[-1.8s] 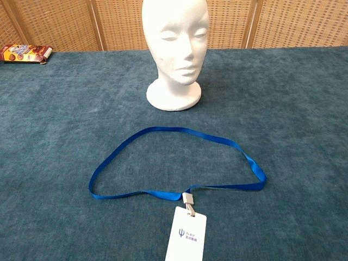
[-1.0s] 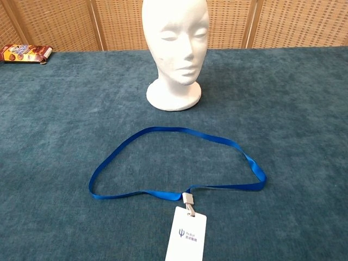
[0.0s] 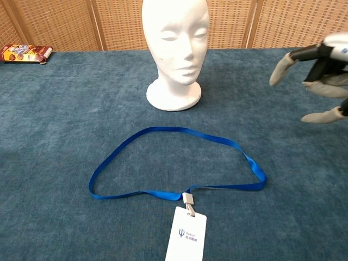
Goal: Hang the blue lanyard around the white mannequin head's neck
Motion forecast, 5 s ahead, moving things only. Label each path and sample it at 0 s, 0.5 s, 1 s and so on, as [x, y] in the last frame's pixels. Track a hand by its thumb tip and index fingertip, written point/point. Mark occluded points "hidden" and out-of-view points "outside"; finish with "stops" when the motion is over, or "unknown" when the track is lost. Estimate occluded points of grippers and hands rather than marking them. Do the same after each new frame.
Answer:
right robot hand: [303, 119]/[272, 84] [273, 132]/[250, 110] [263, 143]/[241, 126] [256, 150]/[234, 137] [255, 155]/[232, 144] [261, 159]/[240, 149] [270, 159]/[251, 151] [274, 159]/[261, 152] [271, 159]/[264, 154] [267, 156]/[267, 151] [265, 156]/[267, 150]

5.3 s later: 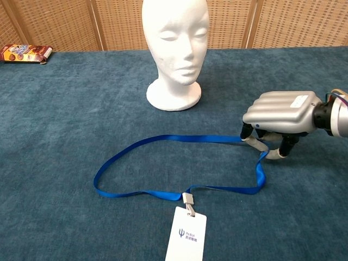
left robot hand: outside outside outside [20, 129]/[41, 113] [42, 140]/[60, 129] [67, 152]/[80, 147] [77, 163]/[93, 156] [84, 169]/[103, 162] [95, 172]/[113, 166] [100, 174]/[118, 169] [104, 172]/[120, 168]
right robot hand: [264, 156]/[267, 150] [263, 153]/[267, 148] [262, 152]/[266, 146] [264, 149]/[268, 144] [267, 149]/[270, 143] [268, 149]/[272, 144] [268, 150]/[272, 144] [268, 150]/[273, 145] [269, 150]/[274, 145] stops

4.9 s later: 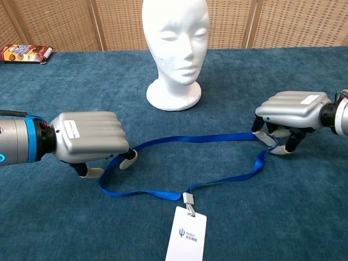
blue lanyard with white badge: [186, 189] [187, 189] [187, 189] [186, 187] [181, 171] [178, 120] [169, 53] [167, 31] [167, 24] [169, 22] [172, 20]
left robot hand: [103, 172]/[121, 167] [107, 171]/[114, 168] [106, 171]/[110, 168] [102, 161]/[105, 158] [89, 125]/[92, 122] [68, 73]/[71, 68] [48, 4]/[50, 0] outside outside outside outside
right robot hand: [270, 151]/[275, 146] [270, 152]/[275, 146] [270, 152]/[275, 146] [267, 144]/[273, 138] [266, 117]/[274, 110] [278, 67]/[289, 59] [289, 4]/[298, 0] outside outside outside outside

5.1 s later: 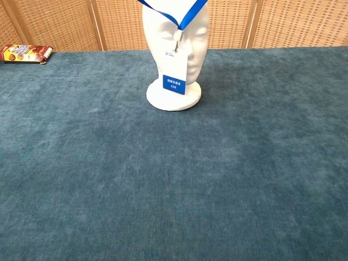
blue lanyard with white badge: [172, 20] [170, 23] [168, 28] [167, 32] [167, 35] [168, 35] [168, 36] [165, 39] [147, 90] [143, 103] [143, 103]
left robot hand: outside outside outside outside outside outside outside outside [82, 1]/[95, 0] [69, 1]/[82, 0] outside

